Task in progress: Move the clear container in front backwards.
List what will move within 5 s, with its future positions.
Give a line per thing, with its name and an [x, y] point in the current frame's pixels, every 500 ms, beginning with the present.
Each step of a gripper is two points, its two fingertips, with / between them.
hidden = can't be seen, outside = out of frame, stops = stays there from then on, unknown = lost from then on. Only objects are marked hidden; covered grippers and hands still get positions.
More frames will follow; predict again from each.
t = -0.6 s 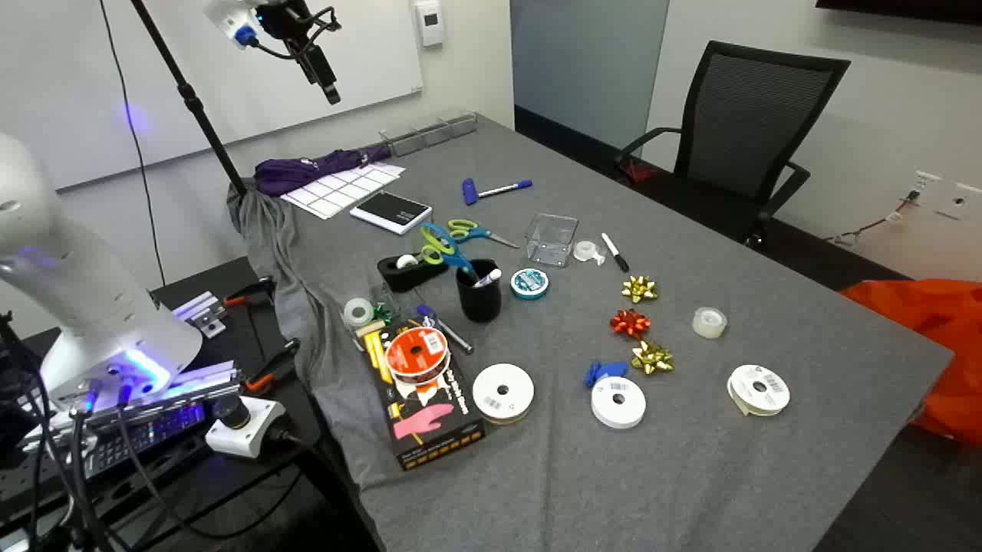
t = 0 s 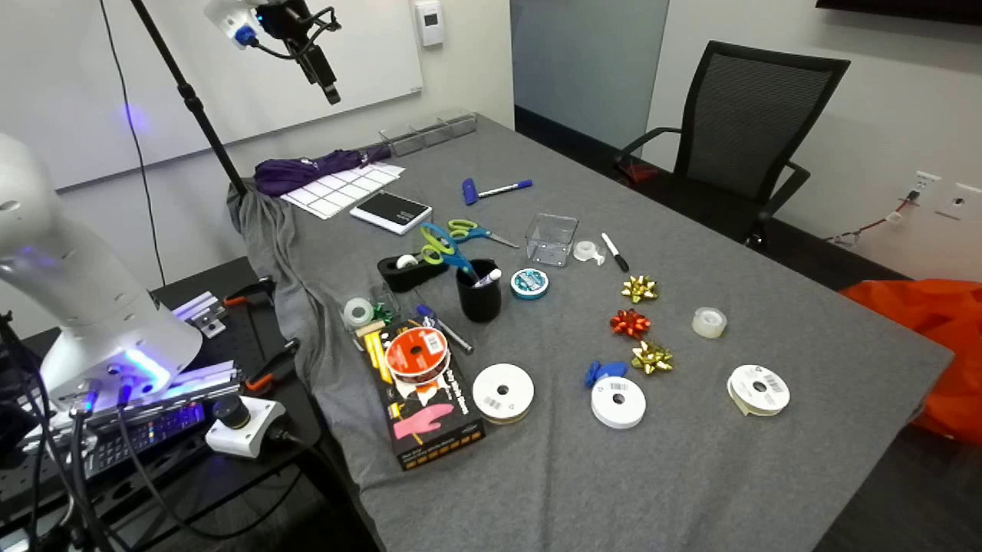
clear container with tape and green bow: [371, 316] [371, 316] [371, 316] [371, 316] [371, 316] [371, 316] [371, 316] [371, 316] [370, 310] [367, 301] [356, 253]
gripper: [336, 99]/[317, 81] [337, 103]/[317, 85] [342, 163]/[327, 142] [347, 219]/[332, 197] [374, 247]/[356, 225] [377, 279]/[362, 255] [379, 292]/[365, 267] [383, 304]/[371, 284] [382, 306]/[377, 299] [379, 292]/[378, 291] [370, 246]/[369, 245]

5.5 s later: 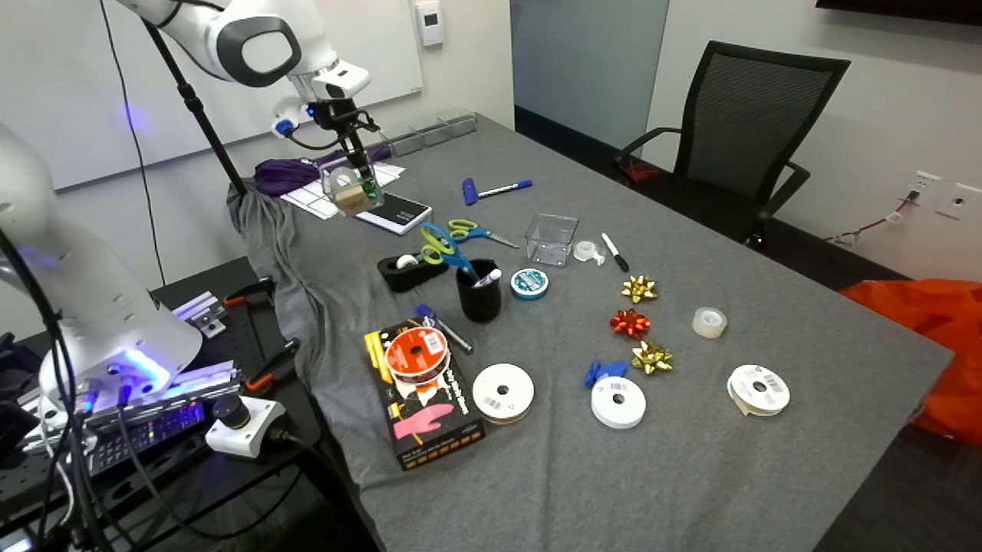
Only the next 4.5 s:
clear container with tape and green bow: [351, 186] [397, 177] [434, 186] [457, 181] [464, 184] [478, 195] [494, 205] [503, 210] [510, 216] [511, 216]
gripper: [370, 177]/[370, 177] [420, 170]/[421, 170] [461, 187]/[461, 186] [484, 184]/[485, 184] [485, 186]/[486, 186] [502, 201]/[503, 200] [513, 207]/[514, 207] [524, 206]/[526, 206] [521, 212]/[536, 206] [517, 193]/[545, 180]

